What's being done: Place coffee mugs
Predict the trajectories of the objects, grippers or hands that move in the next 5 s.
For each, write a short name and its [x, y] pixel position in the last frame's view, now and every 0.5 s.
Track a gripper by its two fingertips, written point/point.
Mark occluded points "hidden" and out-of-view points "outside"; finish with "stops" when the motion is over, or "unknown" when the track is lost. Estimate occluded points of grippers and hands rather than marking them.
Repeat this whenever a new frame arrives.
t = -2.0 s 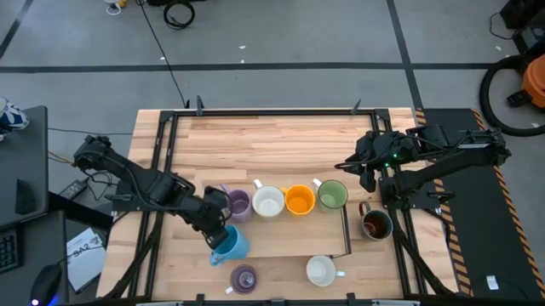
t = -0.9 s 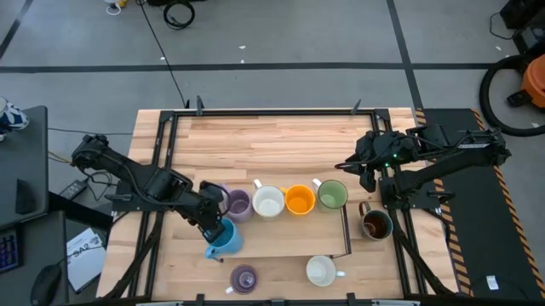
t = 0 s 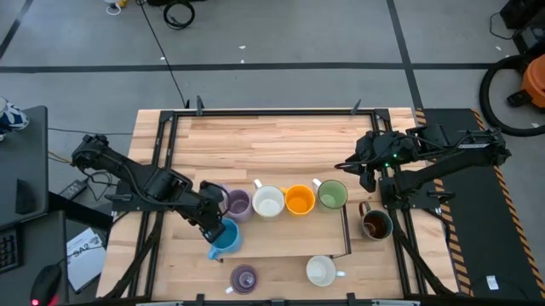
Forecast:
robot's left gripper: [214, 224]/[218, 228] [214, 223]/[220, 230] [214, 223]/[220, 230] [206, 205]/[209, 215] [190, 206]/[193, 216] [191, 216]/[194, 226] stops
robot's right gripper: [344, 171]/[346, 163] [345, 171]/[346, 164] [345, 171]/[346, 164] [346, 172]/[347, 164] [352, 168]/[353, 161] [369, 192]/[369, 185] [377, 196]/[379, 189] [377, 208]/[378, 200] [377, 213]/[378, 206] stops

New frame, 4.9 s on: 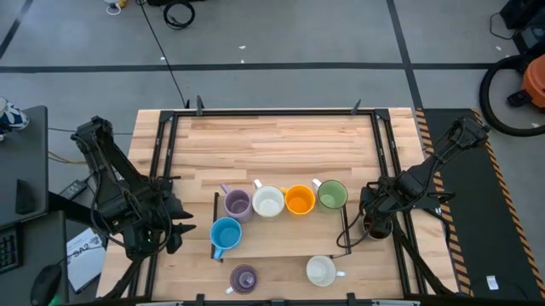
dark teal mug: [376, 224] [375, 224] [372, 223] [377, 212] [379, 202] [376, 196] [373, 190] [371, 183] [367, 173] [360, 168] [355, 165]
robot's right gripper: [376, 216]/[377, 208] [377, 213]/[377, 212] [377, 212]/[378, 211] [384, 202]/[385, 201] [389, 194]/[389, 194] [389, 196]/[390, 196] [391, 194]/[392, 194] [387, 186]/[387, 186] [383, 176]/[384, 176] [376, 172]/[377, 172] [368, 169]/[369, 169]

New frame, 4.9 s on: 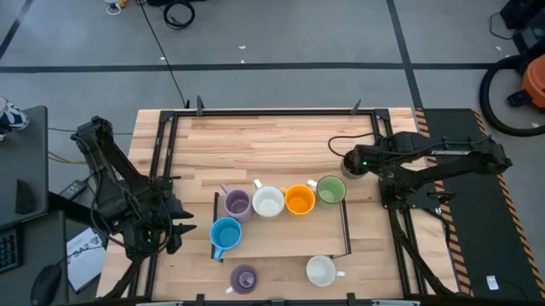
robot's right gripper: [369, 169]/[370, 169] [368, 168]/[369, 169] [364, 171]/[365, 172] [363, 171]/[366, 172] [361, 171]/[369, 173] [362, 166]/[370, 168] [374, 165]/[378, 158] [376, 169]/[377, 161] [372, 170]/[373, 162] stops

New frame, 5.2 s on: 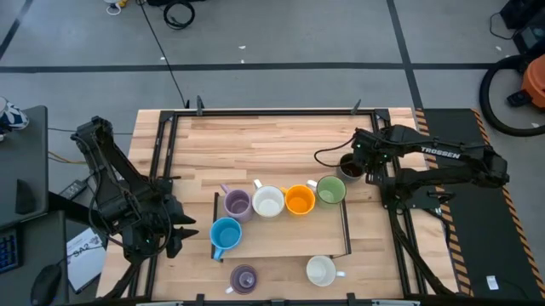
robot's right gripper: [368, 170]/[369, 163] [368, 171]/[369, 164] [368, 173]/[368, 170] [368, 173]/[368, 170] [368, 173]/[368, 170] [368, 168]/[368, 165] [371, 169]/[372, 166] [373, 176]/[374, 174] [373, 177]/[374, 173] stops

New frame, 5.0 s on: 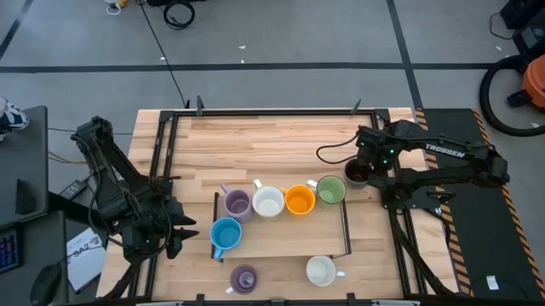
robot's right gripper: [373, 181]/[375, 174] [375, 177]/[377, 170] [374, 184]/[374, 177] [375, 187]/[374, 179] [374, 188]/[373, 179] [371, 188]/[370, 180] [371, 189]/[370, 180] [367, 192]/[367, 184] [364, 192]/[364, 184] stops

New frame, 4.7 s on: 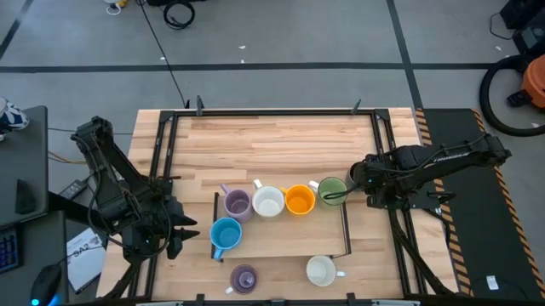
dark teal mug: [361, 177] [363, 176] [365, 176] [367, 175] [369, 186] [371, 196] [372, 212] [362, 227] [343, 230] [333, 227] [331, 226]
robot's right gripper: [364, 191]/[364, 185] [363, 189]/[363, 188] [363, 190]/[363, 189] [369, 186]/[369, 185] [375, 181]/[375, 180] [374, 194]/[374, 193] [380, 213]/[380, 212] [370, 235]/[370, 234] [351, 243]/[351, 242] [341, 243]/[341, 242] [338, 243]/[338, 241]

